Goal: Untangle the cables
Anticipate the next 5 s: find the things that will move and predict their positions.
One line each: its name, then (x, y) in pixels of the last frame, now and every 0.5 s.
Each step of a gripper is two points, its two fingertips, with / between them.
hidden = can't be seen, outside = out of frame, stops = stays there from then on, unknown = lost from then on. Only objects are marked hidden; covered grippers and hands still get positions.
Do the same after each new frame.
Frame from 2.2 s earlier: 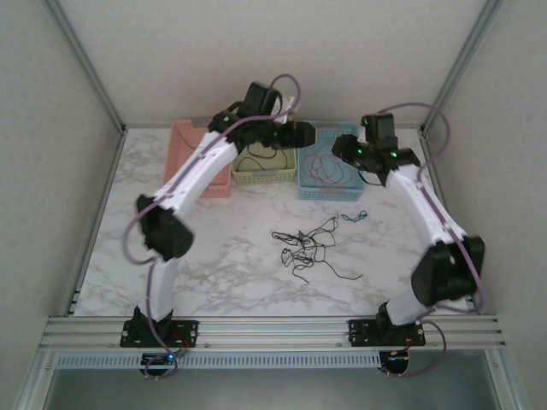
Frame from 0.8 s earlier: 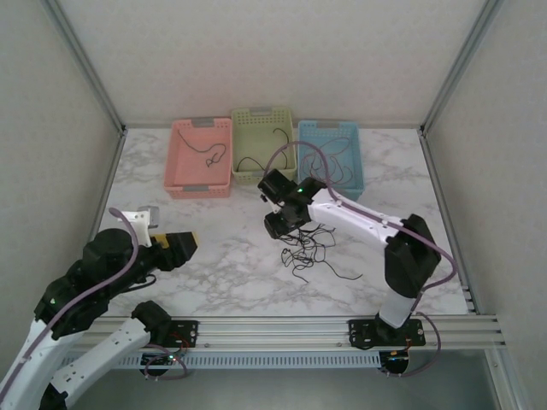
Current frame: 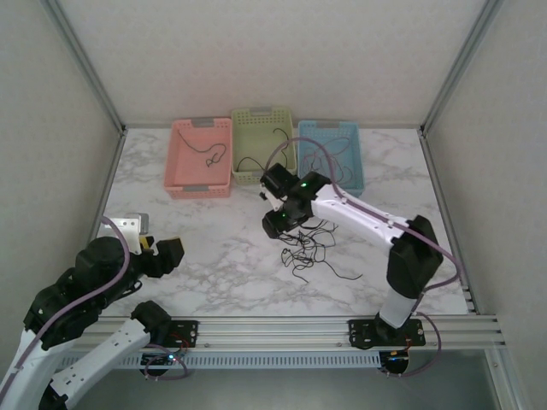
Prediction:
black cable: (294, 238) (294, 238) (294, 238) (294, 238) (294, 238) (289, 231) (284, 223) (279, 220) (279, 219) (266, 218) (233, 214)
knotted black cable: (315, 235) (311, 235) (309, 236) (308, 237) (308, 236) (302, 230) (297, 225) (293, 223) (292, 222) (282, 224) (256, 227)
short black cable: (332, 266) (332, 266) (332, 266) (329, 270) (331, 268) (318, 270) (304, 272) (294, 275) (287, 275) (289, 272) (293, 262)
thin black cable: (302, 255) (302, 255) (302, 255) (302, 255) (302, 255) (302, 252) (303, 249) (303, 248) (303, 249) (301, 248) (295, 246)
thin black cable: (299, 253) (299, 253) (299, 253) (299, 253) (299, 253) (297, 252) (294, 252) (292, 251) (292, 251) (289, 249) (280, 244)
robot's left gripper: (152, 236)/(178, 237) (152, 236)/(178, 236) (152, 236)/(179, 237) (152, 236)/(179, 237) (153, 236)/(180, 236) (153, 235)/(181, 236) (162, 235)/(188, 236) (225, 234)/(245, 234) (253, 236)/(271, 238) (264, 236)/(264, 236) (220, 237)/(220, 237)
robot's right gripper: (273, 230)/(288, 222) (274, 244)/(287, 235) (275, 243)/(285, 236) (276, 247)/(282, 242) (277, 244)/(285, 236) (283, 236)/(283, 236) (285, 210)/(285, 210) (289, 205)/(289, 205) (287, 203)/(287, 203) (289, 201)/(290, 201) (335, 191)/(335, 191)

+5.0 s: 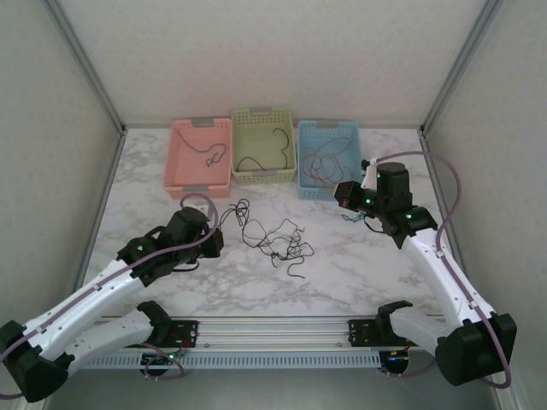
black cable: (233, 214) (240, 217) (246, 217) (251, 215) (255, 213) (260, 211) (232, 208) (238, 199) (260, 132) (270, 144) (280, 148)
knotted black cable: (256, 227) (258, 229) (260, 228) (270, 225) (283, 222) (295, 220) (323, 202) (315, 190) (319, 208) (320, 213) (320, 217)
short black cable: (293, 262) (293, 262) (293, 262) (292, 267) (291, 273) (290, 279) stops
thin black cable: (280, 244) (280, 244) (280, 244) (282, 245) (285, 245) (287, 245) (297, 243) (276, 240) stops
robot's left gripper: (220, 237)/(220, 237) (228, 240)/(228, 240) (238, 239)/(239, 239) (240, 238)/(240, 238) (240, 239)/(240, 239) (230, 231)/(230, 231) (207, 237)/(207, 237) (211, 228)/(211, 228) (242, 162)/(242, 162) (257, 149)/(258, 149) (248, 156)/(263, 153)
robot's right gripper: (335, 190)/(335, 191) (281, 208)/(291, 207) (259, 203)/(270, 194) (247, 210)/(255, 203) (253, 207)/(253, 207) (315, 192)/(316, 192) (356, 177)/(356, 177) (348, 164)/(348, 164) (347, 184)/(347, 184) (349, 192)/(349, 192) (348, 194)/(348, 194)

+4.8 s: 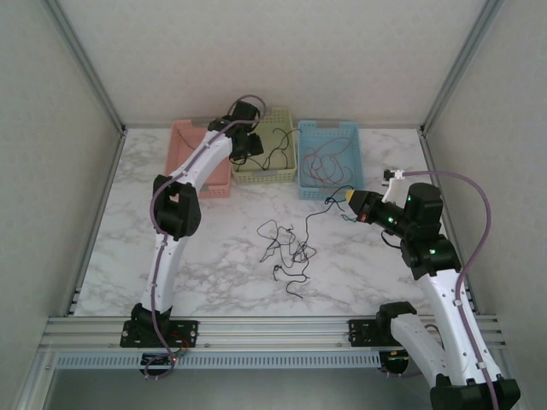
knotted black cable: (320, 217) (320, 217) (312, 204) (288, 172) (268, 136) (265, 133) (256, 143) (248, 144) stops
robot's left gripper: (251, 155)/(263, 152) (244, 155)/(261, 152) (255, 229)/(273, 233) (225, 249)/(243, 250) (214, 253)/(232, 254) stops
robot's right gripper: (348, 194)/(348, 194) (348, 194)/(348, 194) (336, 187)/(336, 187) (312, 154)/(312, 154) (293, 104)/(294, 104) (280, 98)/(289, 104) (290, 111)/(303, 118) (314, 123)/(327, 132) (300, 131)/(309, 140) (285, 116)/(292, 124) (255, 121)/(261, 127)

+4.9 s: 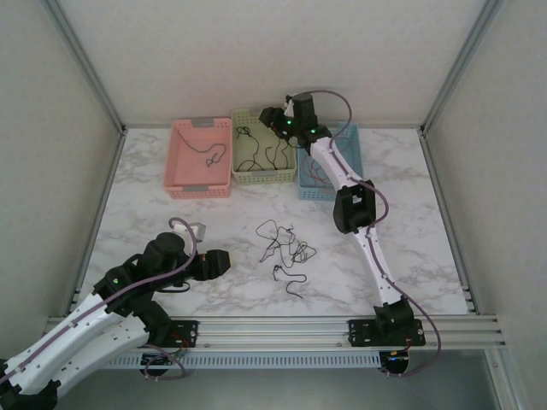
thin black cable: (296, 247) (296, 247) (296, 247) (291, 244) (265, 232) (252, 237) (249, 255) (248, 254) (245, 253) (235, 254) (223, 256)
thin black cable: (273, 239) (273, 239) (273, 239) (271, 237) (256, 228) (247, 233) (240, 246) (239, 245) (235, 243) (223, 245) (210, 251)
green cable: hidden hidden hidden hidden (354, 216) (354, 216) (354, 216) (352, 218) (358, 213) (333, 187) (266, 150)
robot's left gripper: (210, 256)/(230, 256) (211, 256)/(230, 256) (238, 241)/(259, 243) (264, 231)/(279, 234) (264, 211)/(264, 211) (242, 217)/(243, 217) (233, 226)/(234, 226) (232, 226)/(232, 226) (228, 227)/(228, 227) (207, 229)/(207, 229) (200, 236)/(200, 236)
robot's right gripper: (260, 117)/(267, 124) (260, 123)/(269, 128) (307, 153)/(319, 156) (334, 210)/(348, 213) (350, 218)/(362, 224) (352, 220)/(358, 230) (350, 216)/(353, 227) (349, 218)/(351, 225) (357, 218)/(357, 218) (351, 207)/(352, 207) (261, 161)/(262, 161)

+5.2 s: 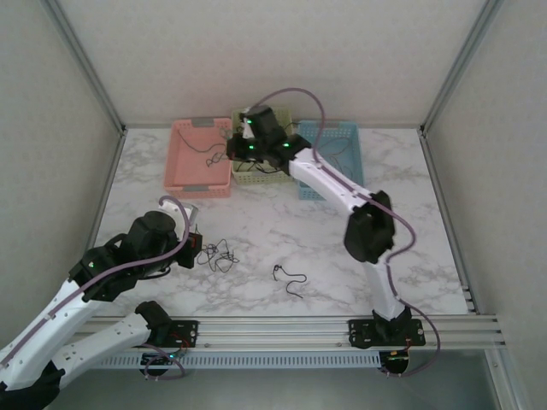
thin black cable: (223, 256) (223, 256) (224, 256) (230, 254) (243, 251) (247, 257) (248, 256) (263, 246) (277, 236) (294, 226) (318, 216)
thin black cable: (209, 251) (209, 251) (211, 251) (218, 243) (230, 235) (228, 257) (221, 262) (212, 254) (204, 247) (195, 241) (185, 241)
green cable: (227, 138) (197, 165) (186, 175) stops
robot's left gripper: (200, 235)/(200, 236) (199, 236)/(200, 236) (200, 236)/(200, 236) (212, 227)/(213, 227) (228, 213)/(228, 213) (212, 248)/(212, 248) (208, 251)/(208, 251) (207, 251)/(208, 251) (207, 251)/(207, 251) (164, 225)/(165, 225) (147, 227)/(147, 227)
robot's right gripper: (229, 150)/(229, 151) (203, 161)/(216, 162) (233, 158)/(246, 158) (273, 231)/(284, 228) (260, 241)/(272, 235) (261, 248)/(274, 244) (251, 244)/(264, 241) (251, 243)/(261, 241) (256, 242)/(257, 242) (325, 203)/(326, 203) (349, 219)/(349, 219)

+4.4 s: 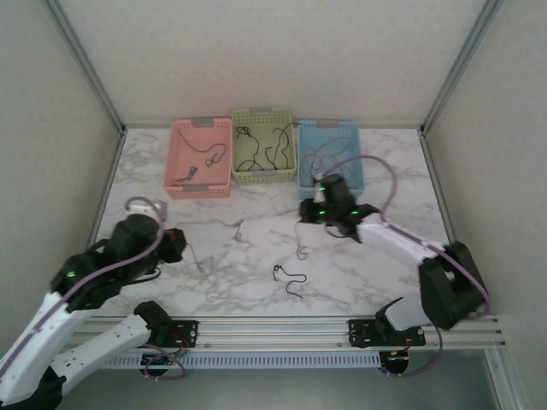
thin black cable: (289, 228) (313, 218) (338, 208) (304, 147) (279, 119) (270, 100) (267, 66) (263, 75) (266, 108) (266, 138) (266, 156)
thin black cable: (197, 241) (187, 241) (178, 242) (182, 247) (183, 252) (184, 257) (186, 258) (186, 257) (187, 259) (188, 259) (200, 253)
robot's left gripper: (181, 233)/(181, 233) (143, 226)/(144, 226) (159, 227)/(159, 227) (164, 232)/(164, 232) (165, 235)/(166, 235) (167, 237)/(167, 237) (168, 238)/(168, 238) (169, 238)/(169, 238) (169, 239)/(170, 238) (170, 239)/(171, 239) (181, 237)/(181, 237)
robot's right gripper: (300, 210)/(301, 210) (350, 219)/(350, 219) (348, 168)/(348, 168) (314, 82)/(314, 82) (286, 53)/(286, 53) (270, 63)/(270, 63) (285, 4)/(285, 4) (276, 20)/(276, 21) (268, 57)/(269, 57) (261, 120)/(271, 125) (299, 176)/(311, 175)

